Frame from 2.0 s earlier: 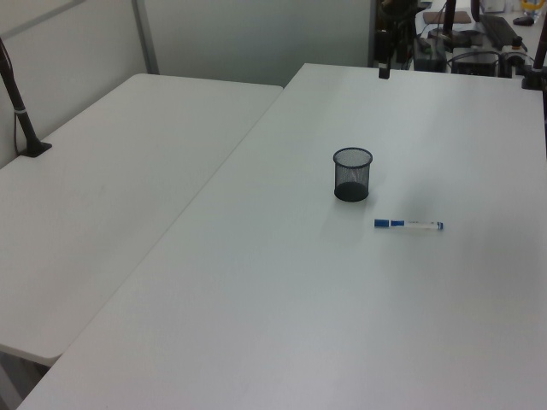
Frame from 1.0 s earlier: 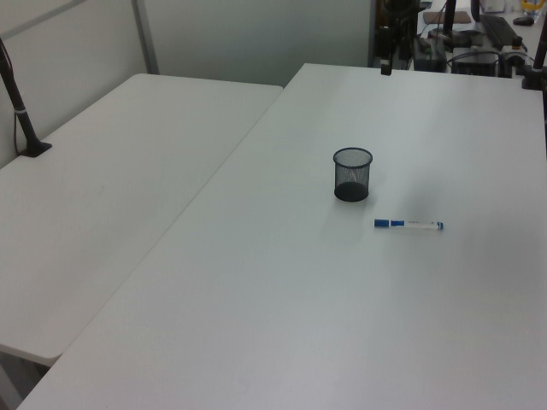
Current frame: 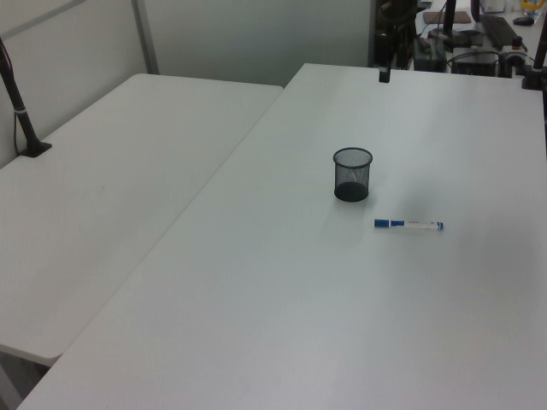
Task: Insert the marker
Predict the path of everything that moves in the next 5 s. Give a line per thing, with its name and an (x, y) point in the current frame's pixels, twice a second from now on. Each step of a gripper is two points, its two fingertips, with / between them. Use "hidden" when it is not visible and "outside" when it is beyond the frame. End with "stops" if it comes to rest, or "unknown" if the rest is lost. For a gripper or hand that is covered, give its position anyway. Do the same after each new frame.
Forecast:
blue and white marker: (409, 225) (409, 225) (409, 225) (409, 225) (409, 225) (409, 225) (409, 225) (409, 225) (409, 227) (409, 227) (402, 214)
gripper: (401, 69)/(385, 83) (393, 87)/(381, 103) (393, 134)/(388, 153) (388, 164)/(385, 185) (392, 192)/(391, 211) (390, 208)/(389, 226) (388, 212)/(385, 228) (388, 222)/(386, 235) (388, 224)/(386, 233) (388, 225)/(387, 231) (382, 217)/(381, 222)

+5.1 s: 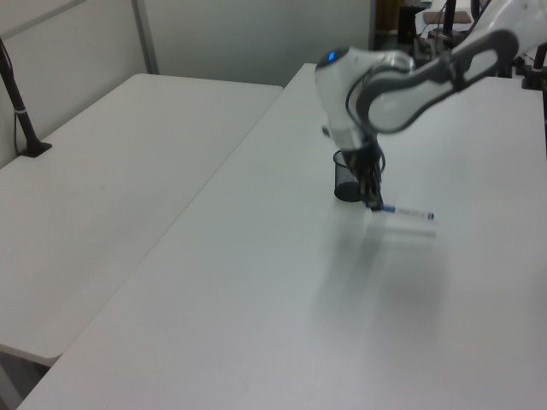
blue and white marker: (400, 211) (389, 125) (378, 96) (362, 77) (356, 68) (347, 62) (330, 71) (321, 107) (329, 131) (339, 148) (350, 165)
gripper: (379, 205)/(378, 210) (371, 114)/(369, 117) (363, 85)/(360, 87) (349, 61)/(346, 64) (346, 52)/(343, 54) (340, 40)/(337, 42) (320, 59)/(316, 61) (312, 89)/(309, 91) (319, 115)/(316, 118) (330, 123)/(326, 127) (341, 113)/(326, 126)

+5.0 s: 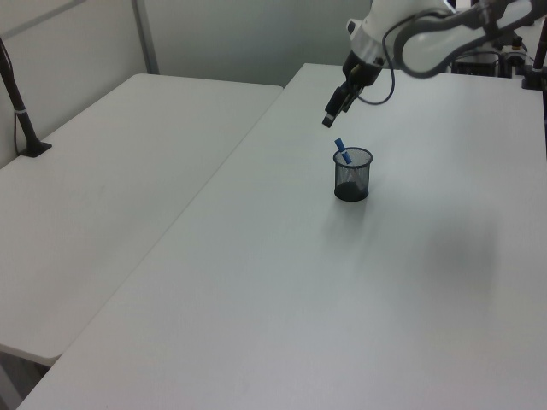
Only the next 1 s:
gripper: (342, 112)/(327, 125) (400, 78)/(385, 91) (415, 72)/(400, 87)

